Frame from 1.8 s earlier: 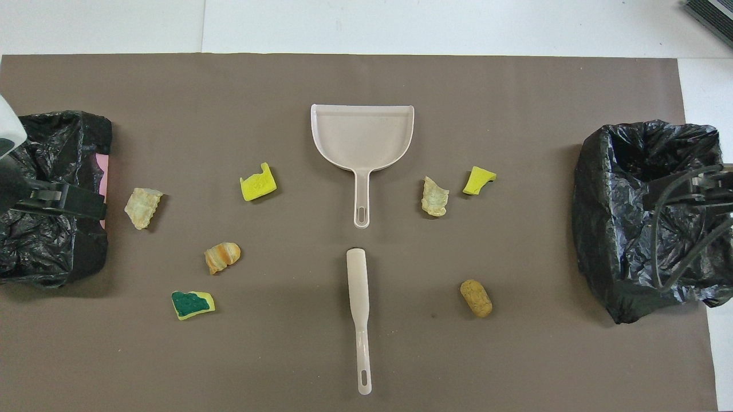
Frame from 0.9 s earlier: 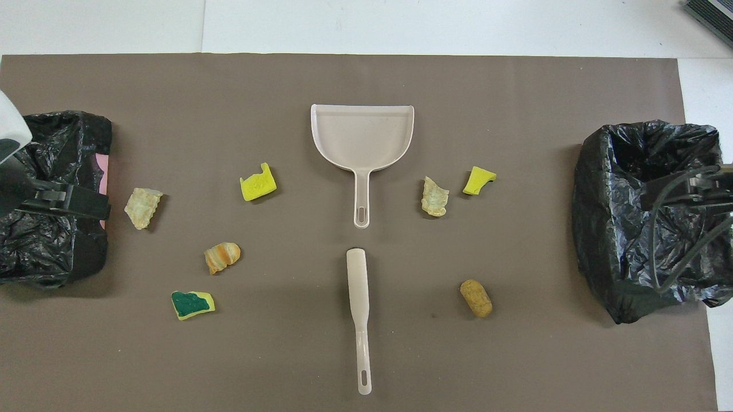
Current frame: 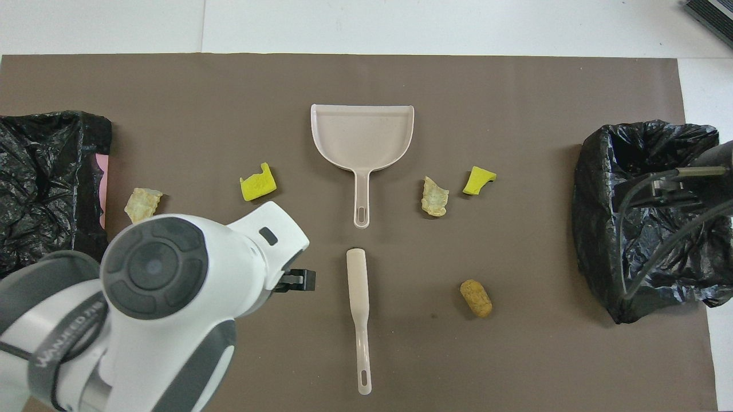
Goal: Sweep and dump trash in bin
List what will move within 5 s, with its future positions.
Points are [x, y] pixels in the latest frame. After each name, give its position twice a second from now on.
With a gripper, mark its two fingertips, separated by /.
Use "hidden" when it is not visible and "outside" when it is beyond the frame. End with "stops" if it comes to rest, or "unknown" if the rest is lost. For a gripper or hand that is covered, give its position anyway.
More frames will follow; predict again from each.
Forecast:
beige dustpan: [362, 151] [362, 151] [362, 151] [362, 151] [362, 151] [363, 152] [367, 144] [377, 160] [389, 195] [396, 223] [390, 231]
beige hand brush: [360, 318] [360, 318] [360, 318] [360, 318] [356, 326] [300, 303] [207, 260] [133, 236] [126, 244] [162, 257] [184, 281]
pale crumpled scrap: [143, 207] [143, 207] [143, 207] [143, 207] [143, 207] [143, 207] [143, 207] [143, 207] [149, 208] [182, 213] [221, 220]
robot's left gripper: [296, 279]/[240, 277] [362, 326]/[312, 324] [381, 352]/[335, 351] [378, 351]/[345, 351] [363, 358]/[351, 358] [320, 351]/[307, 351] [212, 288]/[198, 288] [130, 268]/[115, 268] [120, 280]/[106, 281] [176, 288]/[162, 288] [192, 309]/[178, 310]
robot's right gripper: [684, 204]/[619, 204] [592, 189]/[535, 190] [493, 182]/[445, 182] [429, 181]/[385, 180] [390, 186]/[349, 183] [375, 188]/[359, 188] [377, 184]/[363, 184] [407, 191]/[393, 196] [437, 205]/[429, 217] [447, 215]/[446, 230] [441, 219]/[442, 233]

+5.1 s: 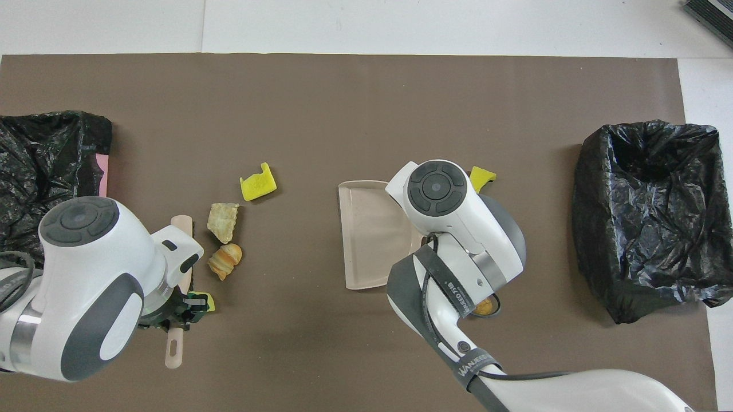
beige dustpan: [387, 231] [386, 231] [385, 234] [385, 237] [386, 241] [388, 245] stops
beige hand brush: [179, 291] [159, 350] [183, 329] [208, 304] [232, 288] [266, 280] [311, 291] [311, 277] [242, 224] [203, 202] [218, 213]
pale crumpled scrap: [222, 221] [223, 221] [224, 219] [224, 217] [238, 208] [251, 200] [251, 203] [251, 204] [251, 204] [251, 204] [266, 213]
notched yellow sponge piece: [258, 183] [258, 183] [258, 183] [258, 183] [261, 179] [265, 174] [265, 174] [265, 174] [265, 174] [265, 174] [281, 179]
orange striped bread piece: [226, 261] [226, 261] [230, 257] [235, 254] [262, 237] [298, 217] [312, 214] stops
green and yellow sponge piece: [192, 304] [192, 304] [204, 291] [217, 276] [246, 258] [292, 243] [348, 255] [370, 260] stops
robot's left gripper: [185, 323]/[170, 325] [174, 367]/[159, 375] [215, 370]/[204, 381] [241, 328]/[231, 338] [243, 311]/[232, 316] [271, 311]/[259, 311] [315, 324]/[303, 323] [327, 317]/[314, 316] [239, 253]/[226, 252] [185, 231]/[174, 227] [213, 247]/[202, 242]
robot's right gripper: [439, 218]/[440, 233] [438, 218]/[439, 233] [433, 221]/[435, 236] [437, 224]/[438, 238] [438, 227]/[440, 241] [440, 231]/[442, 246] [441, 233]/[443, 247] [442, 234]/[443, 248] [443, 236]/[444, 250] stops

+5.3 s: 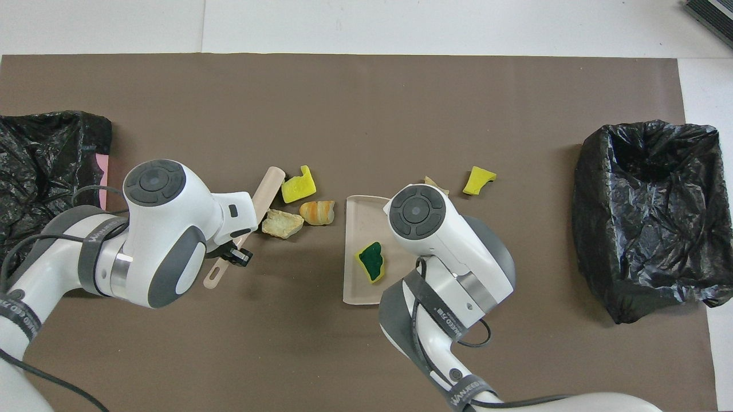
beige dustpan: [391, 251] [389, 251] [388, 252] [387, 253] [387, 253] [400, 244] [454, 218] [531, 213] [600, 211] [674, 211] [704, 206]
beige hand brush: [245, 227] [272, 246] [299, 266] [317, 277] [314, 274] [306, 291] [312, 336] [330, 366] [334, 366] stops
pale crumpled scrap: [282, 224] [307, 245] [332, 266] [352, 282] [357, 285] [370, 278] [432, 255] [508, 254] [577, 252] [654, 252] [685, 248]
notched yellow sponge piece: [299, 185] [323, 197] [348, 209] [363, 216] [361, 215] [372, 208] [424, 182] [497, 176] [567, 173] [642, 174] [670, 172]
orange striped bread piece: [317, 213] [333, 226] [349, 239] [361, 249] [364, 250] [376, 242] [431, 219] [505, 215] [574, 213] [650, 213] [680, 209]
green and yellow sponge piece: [370, 261] [374, 266] [379, 272] [382, 275] [384, 274] [397, 267] [456, 244] [531, 242] [601, 240] [678, 237] [712, 231]
robot's left gripper: [237, 260]/[227, 255] [283, 296]/[273, 290] [319, 315]/[308, 311] [325, 306]/[313, 305] [317, 307]/[304, 308] [307, 334]/[294, 335] [323, 375]/[311, 376] [340, 403]/[327, 404] [345, 404]/[330, 406] [358, 383]/[312, 379] [320, 273]/[275, 270]
robot's right gripper: [443, 243]/[443, 257] [440, 246]/[439, 260] [440, 246]/[439, 261] [441, 247]/[440, 261] [441, 247]/[440, 261] [449, 229]/[449, 244] [518, 203]/[521, 218] [598, 198]/[602, 214] [676, 200]/[679, 216] outside outside

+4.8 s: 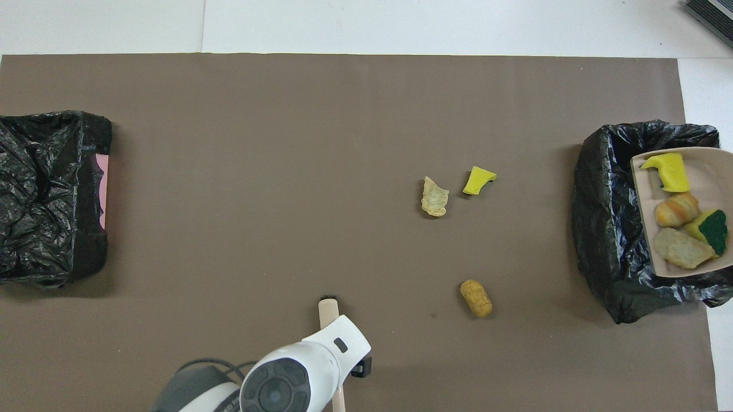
beige dustpan: [701, 207] [708, 205] [719, 212] [725, 216] [727, 227] [721, 229] [730, 179] [727, 217] [666, 223] [550, 219] [459, 214]
pale crumpled scrap: [683, 248] [688, 247] [703, 254] [710, 258] [672, 250] [657, 233] [655, 229] [655, 229] hidden hidden hidden
notched yellow sponge piece: [669, 172] [671, 172] [683, 181] [694, 184] [674, 200] [678, 199] stops
orange striped bread piece: [677, 209] [682, 208] [696, 215] [707, 219] [697, 230] [642, 237] [630, 238] [630, 238] hidden hidden hidden
green and yellow sponge piece: [708, 232] [717, 230] [727, 235] [731, 238] [730, 250] [725, 257] [692, 257] stops
robot's left gripper: [347, 331]/[301, 326] [281, 220]/[234, 218] [163, 182]/[108, 174] [89, 203]/[24, 189] [82, 210]/[15, 194] [78, 212]/[11, 197] stops
robot's right gripper: outside outside outside outside outside outside outside outside [723, 209]/[724, 227] [598, 225]/[594, 241] [501, 245]/[491, 257]

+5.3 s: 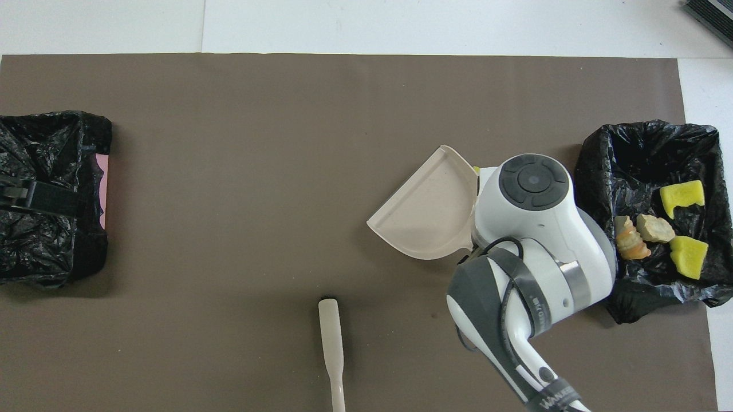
beige dustpan: [435, 212] [406, 192] [354, 183] [354, 183] [354, 183] [354, 183] [354, 183] [354, 183] [354, 183] [350, 179] [334, 166]
beige hand brush: [334, 360] [334, 360] [334, 360] [334, 360] [334, 360] [334, 360] [334, 360] [334, 360] [334, 360] [334, 363] [350, 357]
robot's left gripper: [76, 208]/[6, 200] [76, 208]/[6, 200] [76, 208]/[6, 200] [77, 208]/[7, 200] [110, 198]/[43, 187] [236, 200]/[181, 189] [326, 212]/[277, 206] [364, 219]/[320, 216] [364, 219]/[336, 219] [356, 217]/[342, 216] [323, 209]/[309, 204]
robot's right gripper: [463, 247]/[450, 254] [400, 241]/[385, 244] [363, 224]/[349, 224] [381, 220]/[338, 218] [415, 260]/[366, 260] [390, 318]/[341, 322] [369, 351]/[326, 358] [360, 375]/[323, 383] [355, 393]/[326, 399] [348, 394]/[336, 397] [356, 388]/[344, 389]

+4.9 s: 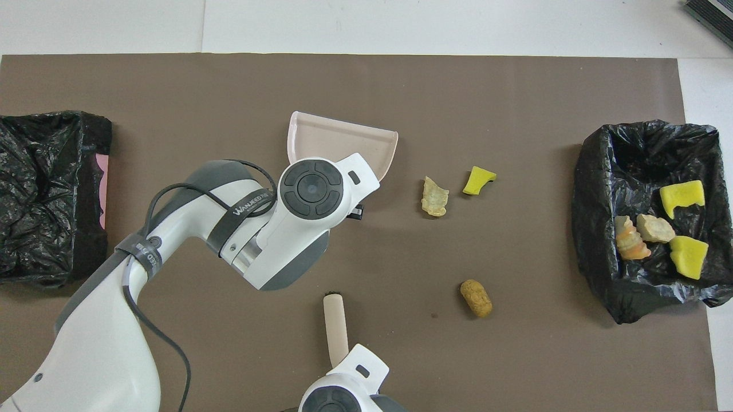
beige dustpan: [338, 164] [322, 176] [320, 184] [314, 226] [318, 234] stops
beige hand brush: [340, 362] [387, 341] [409, 329] [486, 340] [479, 327] [456, 308] [426, 285] [426, 267] [455, 244] [497, 220] [541, 197]
golden brown nugget: [476, 298] [476, 298] [476, 298] [475, 298] [462, 287] [442, 271] [412, 250] [395, 241] [387, 239] stops
robot's left gripper: [330, 208]/[316, 205] [288, 210]/[278, 199] [266, 217]/[262, 203] [259, 238]/[258, 223] [269, 245]/[268, 231] [270, 245]/[269, 231] [271, 248]/[269, 234] [272, 254]/[269, 240] stops
robot's right gripper: [352, 391]/[340, 393] [395, 369]/[382, 369] [454, 333]/[442, 330] [500, 364]/[487, 360] [495, 368]/[483, 364] [451, 331]/[439, 328] [411, 301]/[399, 298] [427, 282]/[415, 280] [505, 247]/[492, 248] [564, 215]/[553, 219] [531, 220]/[522, 225]

